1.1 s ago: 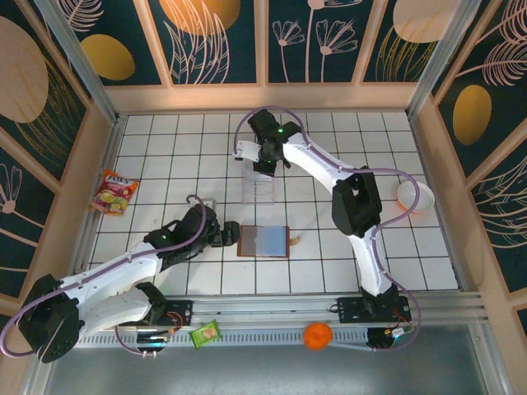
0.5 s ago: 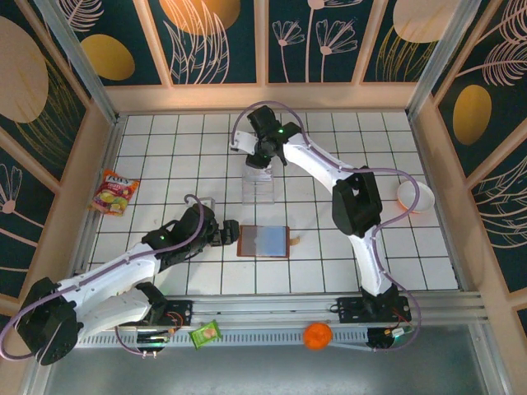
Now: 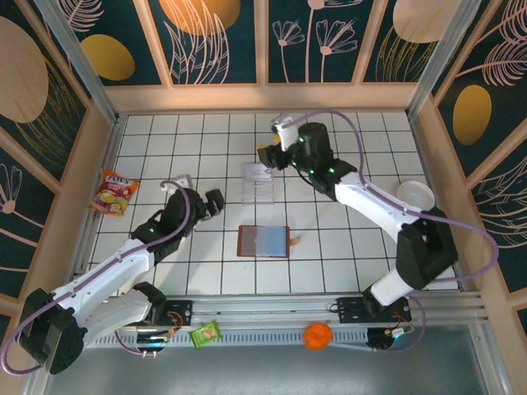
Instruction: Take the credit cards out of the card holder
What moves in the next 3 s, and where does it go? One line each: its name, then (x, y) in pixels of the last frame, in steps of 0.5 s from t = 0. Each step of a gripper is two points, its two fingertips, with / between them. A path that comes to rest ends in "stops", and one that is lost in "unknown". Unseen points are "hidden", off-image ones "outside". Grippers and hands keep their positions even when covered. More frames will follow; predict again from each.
robot's left gripper: (189, 199)/(215, 189) (160, 166)/(190, 155) (139, 179)/(168, 171) (135, 187)/(164, 178) stops
robot's right gripper: (258, 144)/(272, 134) (284, 153)/(312, 149) (321, 149)/(350, 152) (369, 150)/(402, 158) (366, 174)/(395, 181) stops

